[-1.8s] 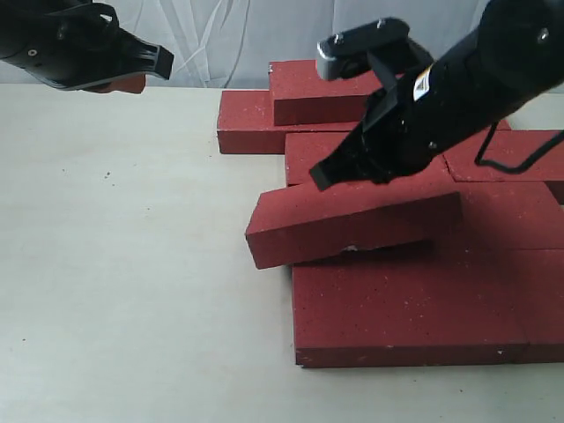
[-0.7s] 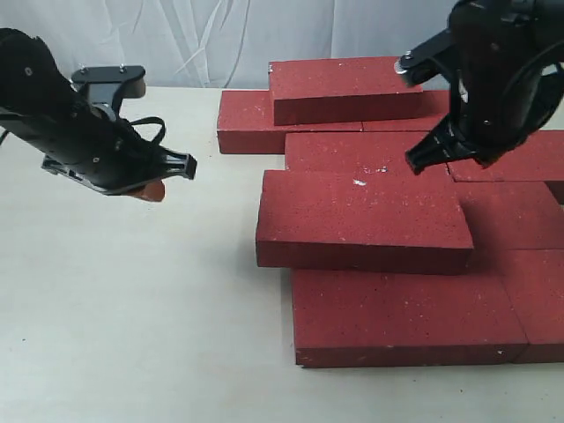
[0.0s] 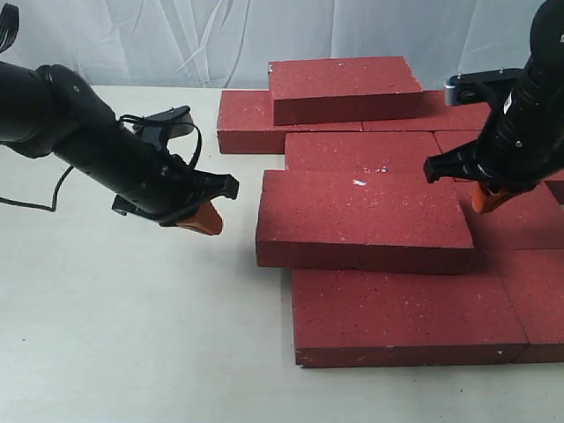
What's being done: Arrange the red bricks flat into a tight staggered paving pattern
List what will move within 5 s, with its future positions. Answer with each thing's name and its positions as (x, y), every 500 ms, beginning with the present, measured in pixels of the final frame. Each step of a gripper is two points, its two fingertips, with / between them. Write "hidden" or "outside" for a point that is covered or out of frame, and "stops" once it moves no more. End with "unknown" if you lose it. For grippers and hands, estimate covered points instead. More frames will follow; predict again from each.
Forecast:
red brick with white chip mark: (363, 221) (330, 213) (281, 206) (231, 211) (222, 219) (221, 224) (222, 228) (222, 229) (222, 229) (239, 230) (264, 232)
robot's left gripper: (222, 231)/(222, 231) (234, 224)/(235, 224) (192, 197)/(193, 197) (134, 228)/(134, 228) (137, 228)/(137, 228) (136, 218)/(136, 218) (109, 207)/(109, 207) (109, 206)/(110, 206) (123, 236)/(123, 236) (149, 237)/(149, 237) (174, 240)/(174, 240)
robot's right gripper: (482, 207)/(482, 207) (427, 216)/(427, 216) (381, 176)/(381, 176) (314, 206)/(314, 206) (312, 220)/(312, 220) (315, 226)/(315, 226) (328, 235)/(328, 235) (351, 181)/(351, 181) (398, 150)/(398, 150) stops

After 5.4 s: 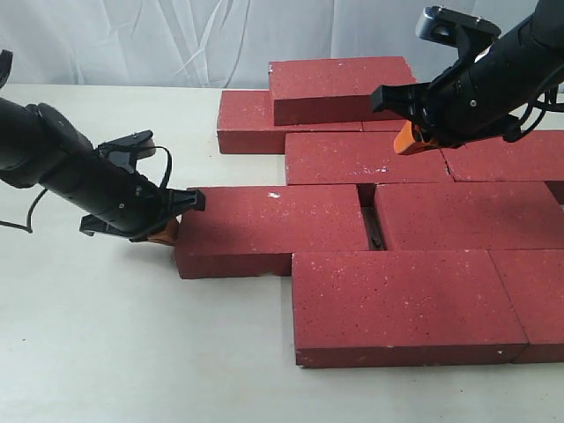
red brick with white chip mark: (273, 231) (286, 230) (292, 230) stops
red brick: (344, 91) (344, 91) (344, 91) (344, 91) (344, 91) (344, 91) (344, 91) (344, 91) (337, 90) (322, 89) (309, 88)
robot's left gripper: (184, 243)/(184, 243) (200, 243)/(201, 243) (209, 245)/(210, 245) (170, 211)/(170, 211) (153, 147)/(154, 147) (169, 100)/(170, 100) (190, 88)/(191, 88) (227, 79)/(227, 79) (239, 87)/(239, 87) (237, 85)/(237, 85) (226, 81)/(226, 81)
robot's right gripper: (397, 149)/(397, 149) (397, 149)/(397, 149) (397, 149)/(397, 149) (401, 146)/(401, 146) (458, 117)/(458, 117) (449, 92)/(449, 92) (443, 80)/(443, 80) (440, 80)/(440, 80) (434, 92)/(434, 92) (389, 90)/(389, 90) (393, 98)/(393, 98)

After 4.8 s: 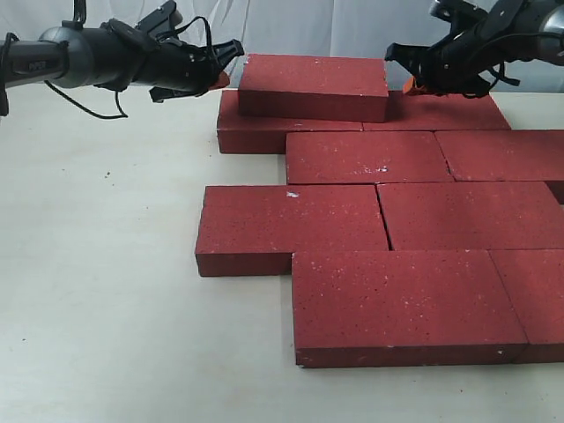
red brick: (314, 88) (300, 85) (278, 82) (259, 119) (241, 156) (241, 156) (241, 156) (240, 156) (239, 156) (178, 170) (161, 159)
robot's left gripper: (226, 79)/(226, 79) (227, 86)/(227, 86) (192, 78)/(192, 78) (158, 158)/(158, 158) (95, 170)/(95, 170) (54, 138)/(55, 138) (116, 128)/(116, 128) (119, 124)/(120, 124) stops
robot's right gripper: (406, 90)/(406, 90) (374, 99)/(374, 99) (354, 89)/(354, 89) (329, 151)/(329, 151) (340, 152)/(340, 152) (344, 131)/(344, 131) (346, 126)/(346, 126) (329, 125)/(329, 125) (320, 149)/(320, 149) (260, 166)/(260, 166) (222, 173)/(222, 173)

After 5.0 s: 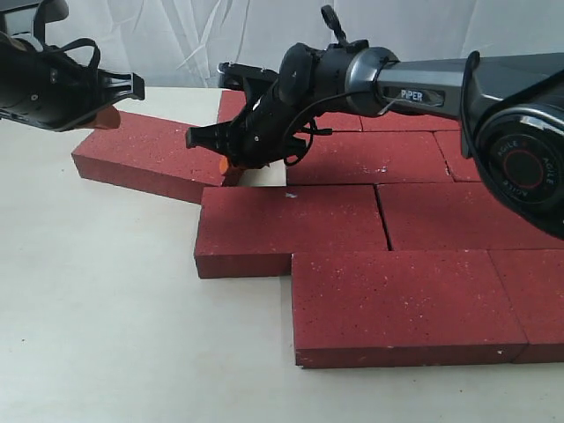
red brick: (161, 159) (157, 160) (157, 160) (157, 160) (157, 160) (157, 160) (157, 160) (157, 160) (160, 161) (166, 164) (170, 166)
robot's left gripper: (120, 122)/(120, 122) (115, 116)/(115, 116) (102, 111)/(102, 111) (46, 122)/(46, 122) (56, 99)/(56, 99) (66, 107)/(66, 107) (66, 126)/(66, 126) (72, 149)/(73, 149) (72, 167)/(73, 167) (85, 179)/(86, 179) (81, 189)/(81, 189)
robot's right gripper: (222, 173)/(222, 173) (222, 157)/(222, 157) (248, 140)/(248, 140) (287, 130)/(287, 130) (280, 146)/(280, 146) (264, 171)/(264, 171) (248, 171)/(248, 171) (234, 167)/(234, 167) (232, 167)/(232, 167) (231, 160)/(231, 160) (231, 161)/(231, 161)

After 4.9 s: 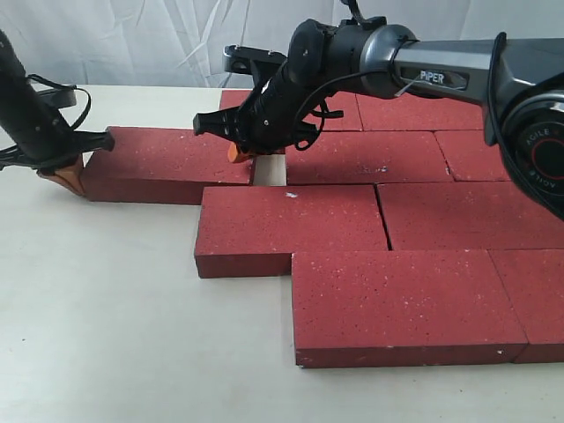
red brick: (170, 166) (170, 166) (194, 169) (204, 170) stops
robot's left gripper: (87, 192)/(87, 192) (93, 165)/(94, 165) (115, 172)/(115, 172) (129, 181)/(129, 181) (111, 185)/(111, 185) (93, 182)/(93, 182) (65, 168)/(66, 168) (98, 149)/(99, 149) (80, 143)/(80, 143) stops
robot's right gripper: (231, 160)/(231, 160) (235, 147)/(235, 147) (279, 161)/(279, 161) (279, 162)/(279, 162) (279, 164)/(279, 164) (282, 163)/(282, 163) (286, 154)/(286, 154) (319, 162)/(319, 162) (408, 163)/(408, 163) (510, 189)/(510, 189) outside

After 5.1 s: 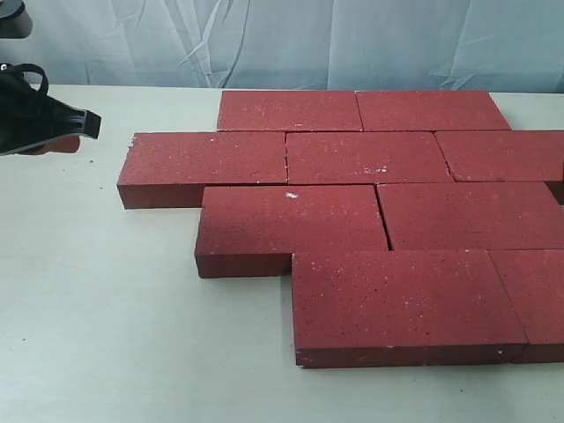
robot's left gripper: (79, 145)/(79, 145) (79, 145)/(79, 145) (79, 145)/(79, 145) (79, 135)/(79, 135) (79, 134)/(79, 134) (79, 134)/(79, 134) (79, 134)/(79, 134) (79, 134)/(79, 134) (79, 134)/(79, 134) (79, 133)/(79, 133) (72, 120)/(72, 120)

